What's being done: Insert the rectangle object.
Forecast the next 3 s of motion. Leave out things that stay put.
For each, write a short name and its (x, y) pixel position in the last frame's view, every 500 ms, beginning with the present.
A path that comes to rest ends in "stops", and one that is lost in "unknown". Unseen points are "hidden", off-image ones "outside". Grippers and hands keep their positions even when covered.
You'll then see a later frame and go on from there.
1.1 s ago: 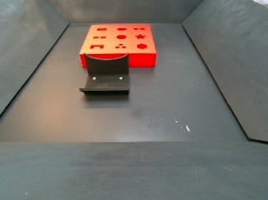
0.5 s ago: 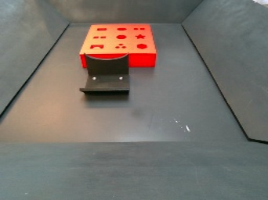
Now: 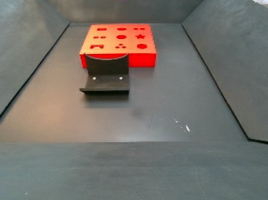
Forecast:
purple rectangular peg: hidden (115, 6) (111, 8) (107, 9) (105, 12) (103, 14) (102, 14)

